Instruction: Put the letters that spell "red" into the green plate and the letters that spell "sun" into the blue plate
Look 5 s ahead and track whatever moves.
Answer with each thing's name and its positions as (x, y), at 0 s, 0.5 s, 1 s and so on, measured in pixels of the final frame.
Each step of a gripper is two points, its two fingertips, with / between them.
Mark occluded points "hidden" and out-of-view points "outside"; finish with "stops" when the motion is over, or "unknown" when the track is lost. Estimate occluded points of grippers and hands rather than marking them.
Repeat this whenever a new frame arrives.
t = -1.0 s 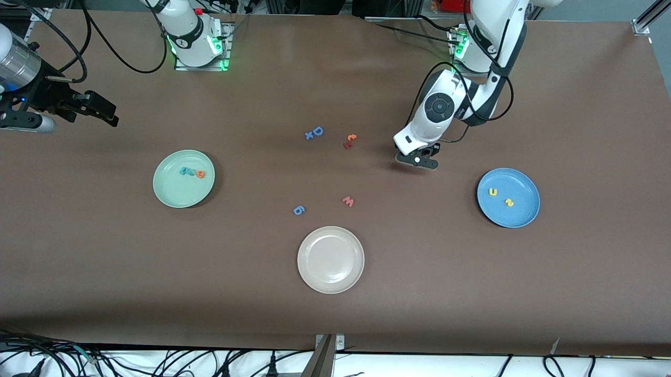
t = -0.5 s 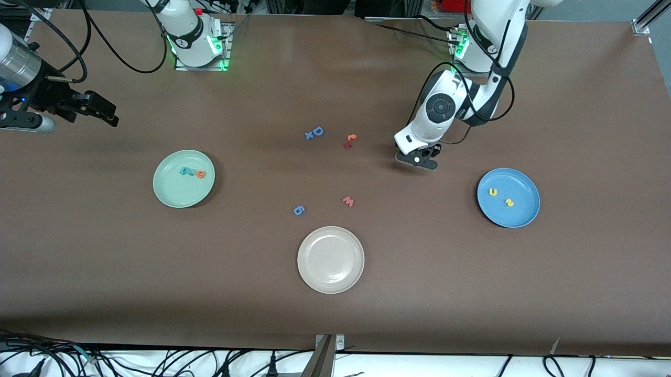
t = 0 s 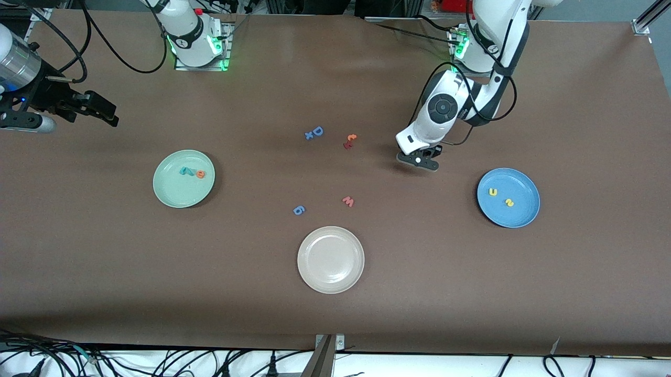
robot's left gripper: (406, 151)/(421, 155) (410, 152)/(417, 154) (427, 162)/(434, 164) (469, 177)/(477, 180) (498, 185)/(505, 189) (495, 182)/(513, 193) (504, 185)/(532, 200) (540, 161)/(575, 180) (519, 149)/(557, 159) (540, 146)/(579, 153) (540, 142)/(580, 149)

